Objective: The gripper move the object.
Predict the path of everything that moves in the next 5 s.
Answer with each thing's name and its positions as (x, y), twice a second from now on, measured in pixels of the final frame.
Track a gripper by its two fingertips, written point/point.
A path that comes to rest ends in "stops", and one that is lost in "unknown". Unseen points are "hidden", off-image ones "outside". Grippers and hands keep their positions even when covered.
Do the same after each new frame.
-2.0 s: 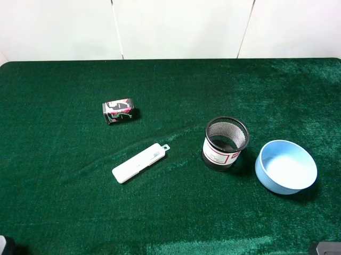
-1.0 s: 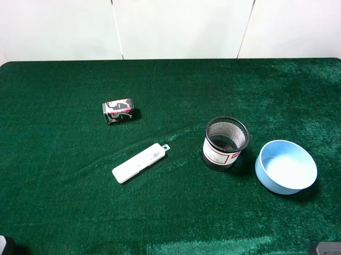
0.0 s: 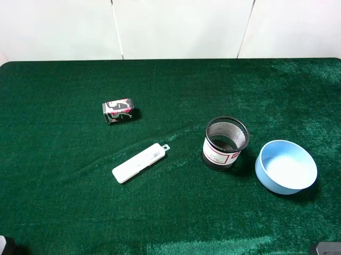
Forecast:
black robot gripper: outside (316, 119)/(316, 116) (274, 112)/(274, 109) (232, 108)/(230, 105) (186, 125)/(185, 122) (164, 149)/(163, 146) (158, 167)/(156, 160) (154, 174)/(151, 159) (154, 179)/(150, 157) (151, 178)/(145, 154) (148, 178)/(142, 154)

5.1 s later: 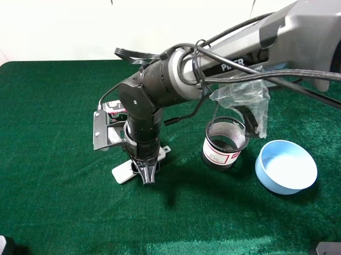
white plastic case: (140, 164) (141, 167) (141, 167) (143, 132) (145, 96) (150, 69) (167, 74) (171, 80) (170, 86) stops
black robot gripper: (148, 178)/(142, 155) (147, 175)/(144, 161) (147, 175)/(144, 161) (147, 140)/(146, 127) (148, 105)/(149, 92) (152, 78)/(154, 66) (167, 82)/(169, 71) (171, 87)/(173, 77) (170, 93)/(173, 82) (172, 82)/(173, 74) (173, 71)/(172, 66)

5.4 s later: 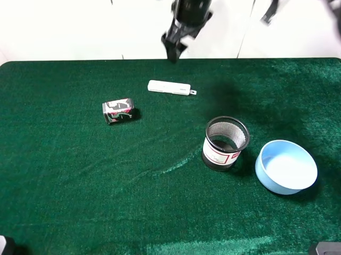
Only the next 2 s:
black robot gripper: (174, 62)/(172, 60) (230, 41)/(227, 38) (293, 91)/(290, 87) (314, 136)/(312, 130) outside

